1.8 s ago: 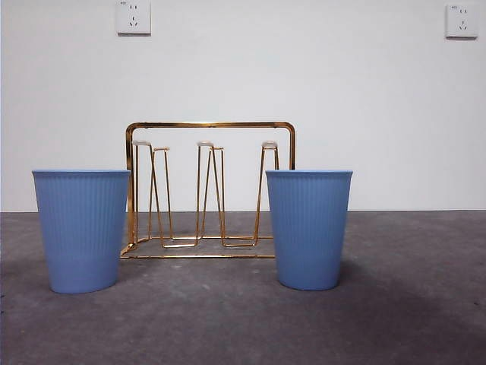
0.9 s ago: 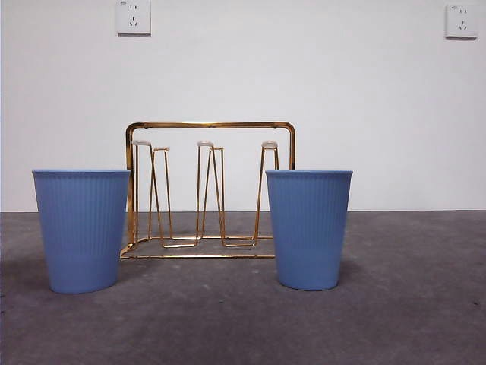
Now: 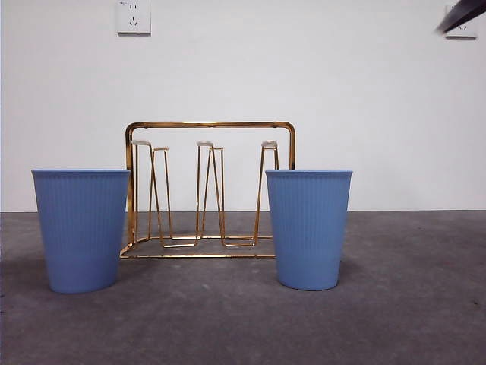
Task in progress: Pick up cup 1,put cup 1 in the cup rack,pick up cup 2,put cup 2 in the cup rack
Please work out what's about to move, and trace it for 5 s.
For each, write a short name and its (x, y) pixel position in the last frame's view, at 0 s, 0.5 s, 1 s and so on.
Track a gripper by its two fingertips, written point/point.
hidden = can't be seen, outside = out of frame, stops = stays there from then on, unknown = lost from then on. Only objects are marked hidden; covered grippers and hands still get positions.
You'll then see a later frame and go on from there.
blue ribbed cup: (309, 227) (309, 227) (311, 223) hidden hidden hidden hidden hidden hidden hidden (265, 2)
right black gripper: (381, 0)/(437, 32) (310, 179)/(375, 195) (339, 186)/(354, 190) outside outside outside outside outside outside outside outside

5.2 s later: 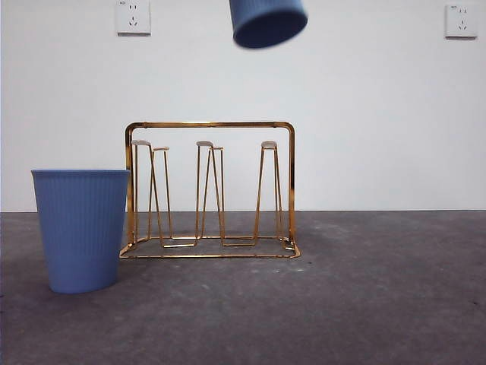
blue ribbed cup: (265, 2) (270, 71) (273, 126) (271, 170) (268, 183) (273, 186) (274, 186) (269, 185) stops
left black gripper: outside (250, 62)/(297, 56) (254, 114)/(301, 112) (252, 157)/(297, 159) (248, 171)/(293, 171) (249, 179)/(299, 175) (244, 202)/(306, 197) (245, 204)/(319, 186) (267, 153)/(345, 104) outside outside

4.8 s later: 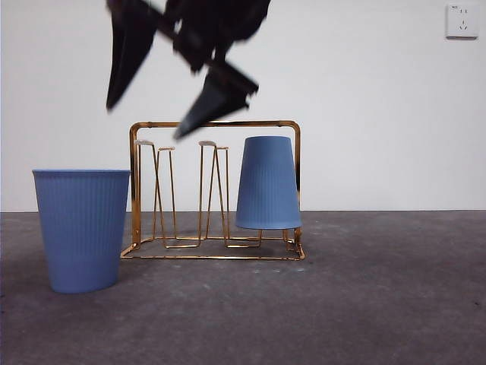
right black gripper: (109, 110)/(175, 139) (107, 167)/(157, 188) (123, 188)/(137, 194) outside outside outside outside outside outside outside outside

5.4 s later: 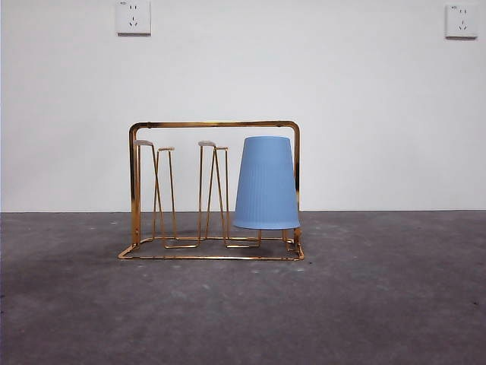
blue ribbed cup: hidden hidden hidden (136, 77) (140, 100) (141, 139) (140, 174) (143, 181) (147, 181) (141, 183) (140, 183)
left black gripper: outside outside outside (115, 64)/(168, 65) (121, 87)/(172, 89) (124, 124)/(175, 128) (121, 158)/(172, 163) (123, 169)/(175, 172) (125, 173)/(179, 176) (106, 210)/(171, 207) (83, 170)/(153, 153)

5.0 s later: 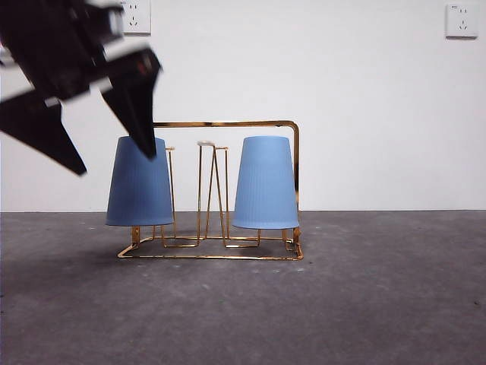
left black gripper: (84, 174)/(153, 158) (57, 39)/(128, 29) outside outside outside outside outside outside outside outside outside

